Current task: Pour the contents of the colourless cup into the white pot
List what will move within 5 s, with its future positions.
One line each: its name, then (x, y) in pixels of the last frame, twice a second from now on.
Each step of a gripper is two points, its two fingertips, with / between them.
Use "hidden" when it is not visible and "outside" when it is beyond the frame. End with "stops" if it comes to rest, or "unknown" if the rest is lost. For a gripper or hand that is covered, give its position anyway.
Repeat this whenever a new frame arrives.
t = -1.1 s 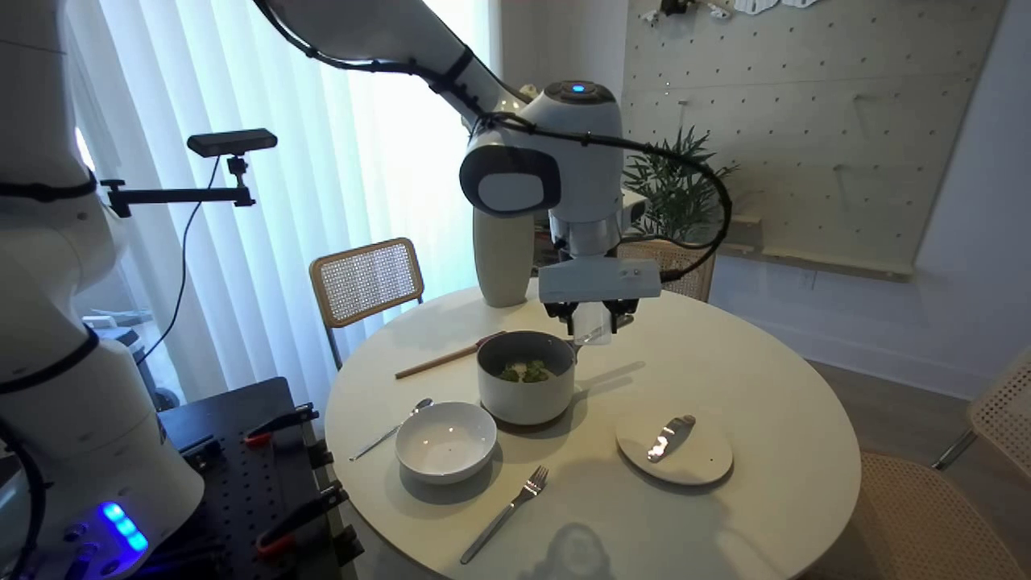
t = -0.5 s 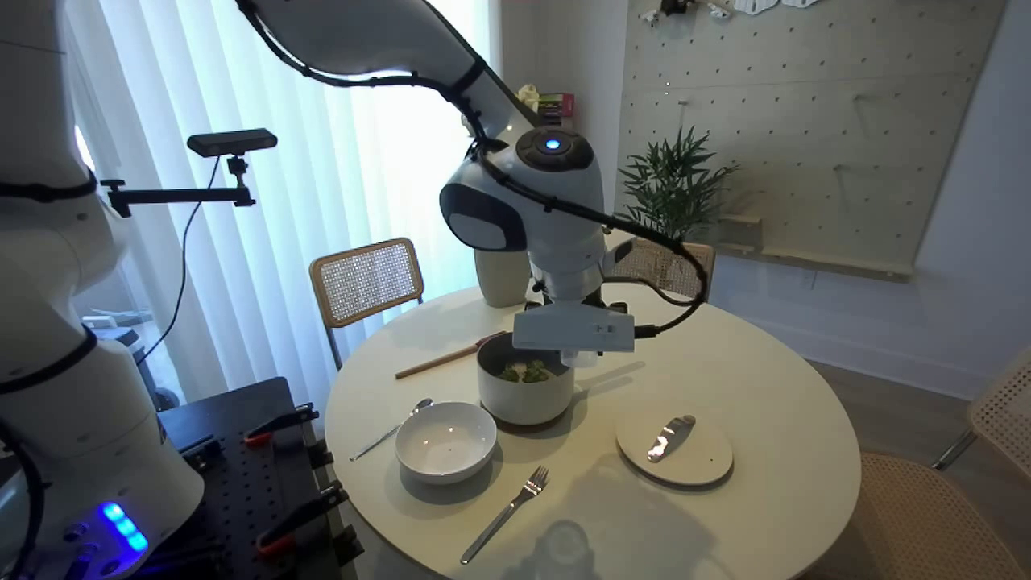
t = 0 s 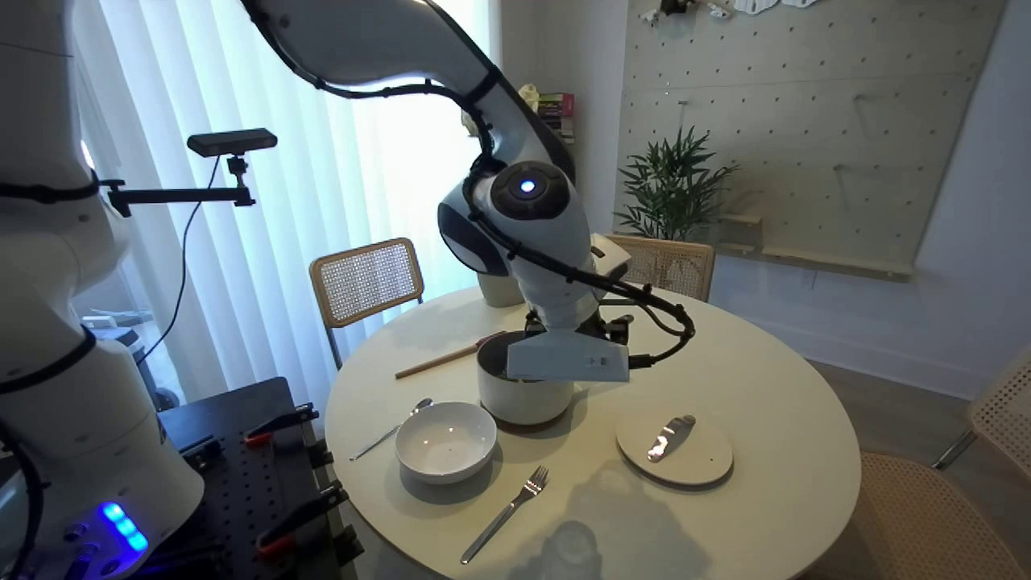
clear plastic cup: (575, 353) (572, 385) (573, 412) (578, 441) (585, 466) (590, 478) (592, 482) (593, 484) (594, 485) (598, 486) (604, 484)
gripper: (604, 365)/(566, 365) (598, 392)/(561, 390) (600, 408)/(563, 406) (610, 429)/(574, 427) (606, 458)/(570, 453) (610, 466)/(575, 461) (608, 473)/(573, 467) (605, 479)/(570, 472) (609, 479)/(574, 471) (614, 483)/(572, 474) (635, 466)/(583, 458)

